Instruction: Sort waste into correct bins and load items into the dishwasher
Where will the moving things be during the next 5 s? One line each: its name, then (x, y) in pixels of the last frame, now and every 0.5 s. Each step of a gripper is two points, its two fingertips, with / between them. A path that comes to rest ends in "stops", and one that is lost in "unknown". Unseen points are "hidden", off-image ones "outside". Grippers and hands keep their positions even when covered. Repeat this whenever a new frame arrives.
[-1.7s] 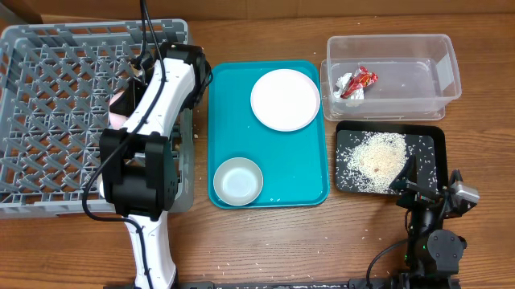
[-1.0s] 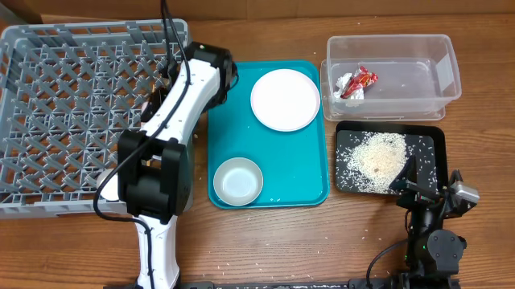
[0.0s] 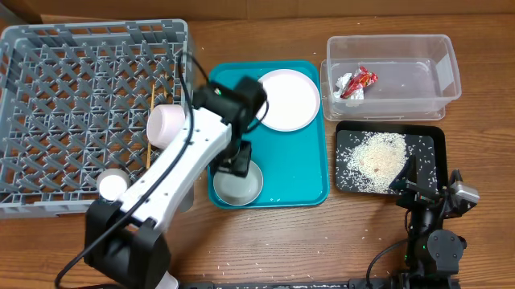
grey bowl: (238, 181) (243, 180) hidden hidden hidden (110, 117) (108, 119) (106, 121) (123, 127) (134, 139) (142, 153)
robot's left gripper: (206, 169)/(234, 174) (212, 183)/(225, 183) (221, 166)/(222, 166) (129, 106)/(129, 106) (89, 125)/(89, 125) (97, 121)/(97, 121) (94, 121)/(94, 121) (93, 117)/(93, 117) (117, 122)/(123, 126) (165, 88)/(210, 90) (242, 89)/(270, 88)

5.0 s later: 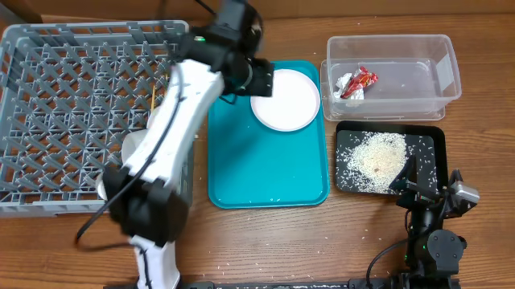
pale pink plate: (285, 100) (280, 110) (254, 118) (142, 113) (65, 110) (80, 112) (90, 117) stops
robot's left gripper: (242, 89)/(270, 88) (249, 123)/(261, 121) (218, 106)/(218, 106) (77, 94)/(77, 94) (22, 111)/(23, 111) (42, 111)/(42, 111) (73, 109)/(94, 110) (113, 99)/(167, 97) (136, 125)/(195, 135) (120, 95)/(186, 109) (149, 142)/(201, 156)

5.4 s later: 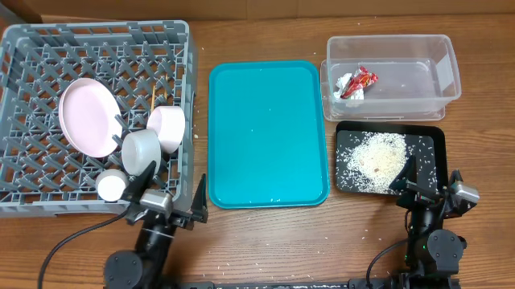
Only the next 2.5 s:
robot's left gripper: (157, 162)/(203, 173) (166, 165)/(209, 174) stops

